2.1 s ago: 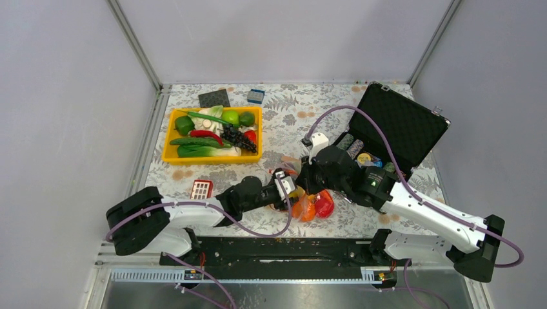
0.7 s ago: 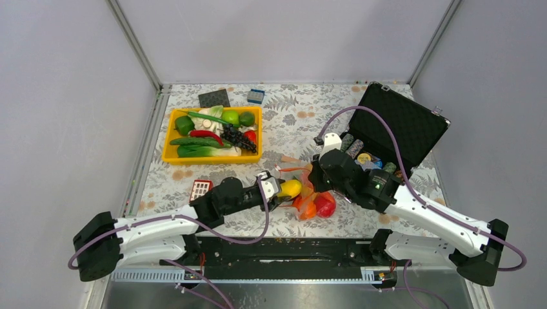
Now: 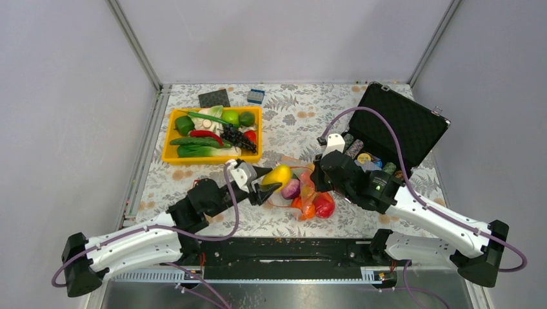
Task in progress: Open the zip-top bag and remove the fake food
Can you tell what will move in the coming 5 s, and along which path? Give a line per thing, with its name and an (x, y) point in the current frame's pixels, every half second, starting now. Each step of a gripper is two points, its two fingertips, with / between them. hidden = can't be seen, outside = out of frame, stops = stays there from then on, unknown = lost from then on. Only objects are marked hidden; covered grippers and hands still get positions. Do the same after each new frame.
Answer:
yellow toy squash: (277, 179) (245, 137) (209, 122) (186, 122) (171, 122) (168, 116) (172, 111) (175, 117) (175, 125) (174, 133) (175, 137)
purple toy onion: (291, 189) (291, 190) (290, 191) (289, 192) (290, 193) (291, 195) (290, 196) (290, 197) (292, 198) stops
robot's left gripper: (273, 170)/(281, 181) (238, 128)/(250, 134) (201, 114)/(213, 114) (165, 109)/(176, 107) (164, 115)/(176, 115) (162, 109)/(173, 109) (166, 106)/(177, 106) (169, 114)/(180, 114) (168, 121)/(179, 121) (168, 130)/(179, 129) (169, 140)/(180, 139)
robot's right gripper: (312, 176)/(312, 176) (313, 178)/(313, 178) (312, 180)/(312, 180) (311, 183)/(311, 183) (311, 184)/(311, 184) (313, 187)/(313, 187) stops

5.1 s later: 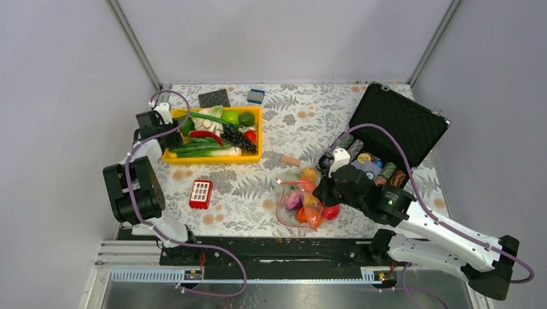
robot's left gripper: (169, 140)/(180, 139) (162, 138)/(180, 136) (154, 118)/(175, 111) (209, 134)/(229, 140) (258, 177)/(267, 197) (283, 182)/(291, 200) (288, 181)/(297, 199) (287, 183)/(296, 202) (288, 184)/(298, 204) (286, 184)/(296, 204) (291, 185)/(299, 199)
robot's right gripper: (314, 192)/(314, 192) (314, 192)/(314, 192) (310, 187)/(310, 187) (302, 180)/(302, 180) (304, 179)/(304, 179) (304, 180)/(304, 180) (305, 180)/(305, 180) (306, 182)/(306, 182) (307, 186)/(307, 186) stops

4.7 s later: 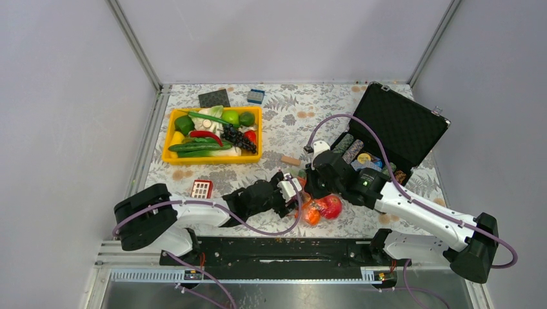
purple toy onion: (293, 195) (288, 193) (281, 191) (259, 173) (226, 135) (197, 124) (184, 126) (185, 127) (184, 127) (183, 127) hidden
robot's left gripper: (289, 185)/(298, 202) (290, 184)/(298, 198) (279, 184)/(287, 200) (254, 162)/(266, 175) (218, 128)/(233, 134) (181, 116)/(196, 115) (174, 116)/(188, 113) (176, 123)/(190, 120) (173, 126)/(192, 122) (167, 120)/(188, 116) (167, 106)/(190, 102)

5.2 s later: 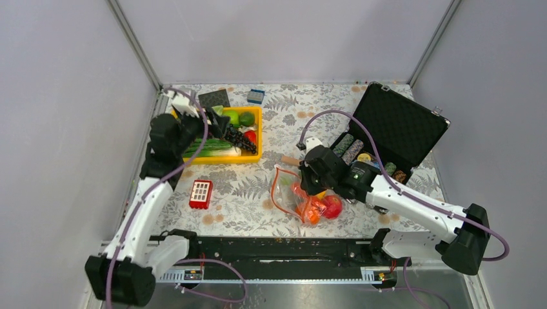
clear zip-top bag: (305, 196) (308, 193) (311, 194) (312, 196) (314, 198) (316, 198) (318, 197) (319, 198) (319, 197) (315, 197) (309, 198)
yellow-brown toy potato: hidden hidden hidden hidden (314, 177) (314, 177) (314, 177) (313, 174) (311, 173) (304, 174) (295, 176)
robot's left gripper: (209, 113)/(229, 116) (265, 169)/(273, 182) (290, 189)/(294, 206) (298, 190)/(300, 199) (300, 193)/(302, 200) (299, 188)/(303, 201) (302, 183)/(305, 203) (307, 179)/(309, 200) (309, 185)/(309, 199) (306, 188)/(307, 198) (295, 191)/(296, 200)
robot's right gripper: (302, 185)/(302, 185) (306, 178)/(306, 178) (310, 184)/(310, 184) (312, 187)/(312, 187) (312, 187)/(312, 187) (313, 185)/(313, 185) (314, 186)/(314, 186) (318, 189)/(318, 189) (319, 189)/(319, 189) stops

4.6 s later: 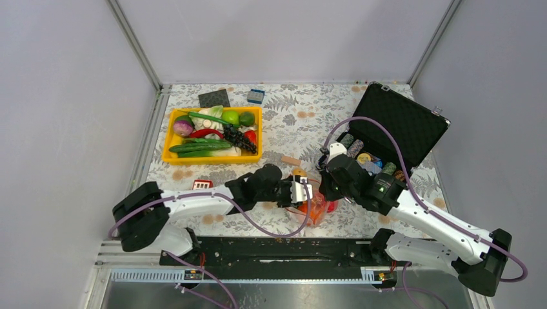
clear zip-top bag: (312, 198) (308, 199) (306, 201) (308, 201) (311, 202) (313, 203) (314, 202) (317, 204) (322, 206) (325, 207) (328, 210)
red toy tomato: (327, 201) (321, 201) (317, 203) (320, 204) (324, 205) (327, 207) (327, 207) (332, 207) (337, 208) (342, 211) (345, 213)
round orange toy fruit: (315, 213) (305, 212) (299, 212) (304, 214) (309, 216) (313, 218) (314, 217) (319, 219) (326, 222) (328, 224) (330, 227)
yellow-brown toy potato: (300, 176) (293, 176) (289, 177) (292, 178) (295, 179) (298, 179) (300, 179) (302, 181) (305, 183) (308, 183) (313, 184)
robot's left gripper: (302, 188)/(303, 198) (294, 190)/(295, 199) (294, 189)/(296, 198) (290, 190)/(293, 199) (295, 193)/(298, 211) (297, 191)/(300, 214) (306, 191)/(308, 213) (313, 198)/(314, 217) (319, 199)/(320, 221) (326, 199)/(328, 219) (329, 206)/(329, 227)

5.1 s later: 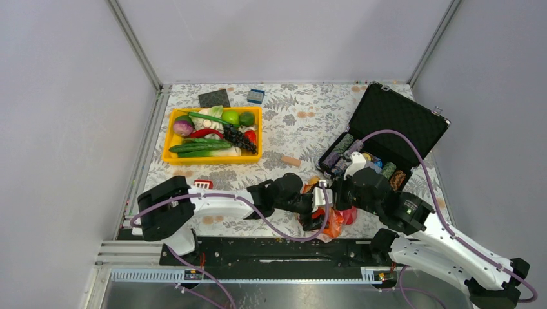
clear zip-top bag: (328, 211) (329, 212) (330, 213) (329, 216) (328, 219) (328, 219) (330, 216) (320, 210) (307, 206) (304, 208) (305, 210)
red toy tomato: (345, 213) (347, 215) (347, 218) (347, 220) (346, 222) (344, 222) (343, 220) (336, 220) (328, 222) stops
round orange toy fruit: (331, 227) (330, 228) (328, 229) (327, 233) (326, 237) (327, 238) (332, 234) (319, 230) (298, 225) (294, 225) (296, 229)
yellow toy bell pepper: hidden hidden (330, 205) (329, 208) (327, 212) (325, 212) (325, 208) (321, 204) (316, 203) stops
robot's left gripper: (329, 207)/(330, 227) (329, 212)/(330, 218) (321, 210)/(321, 227) (318, 221)/(319, 229) (315, 230)/(316, 237) (312, 225)/(321, 244) (317, 227)/(332, 241) (301, 221)/(313, 230) (274, 194)/(288, 200) (281, 199)/(295, 209) (284, 208)/(296, 216)
robot's right gripper: (321, 195)/(321, 195) (324, 199)/(324, 199) (332, 190)/(332, 190) (325, 205)/(325, 205) (321, 210)/(321, 210) (324, 204)/(324, 204) (326, 202)/(326, 202) (319, 204)/(321, 203) (328, 190)/(342, 190) (327, 204)/(342, 205) (321, 211)/(334, 214)

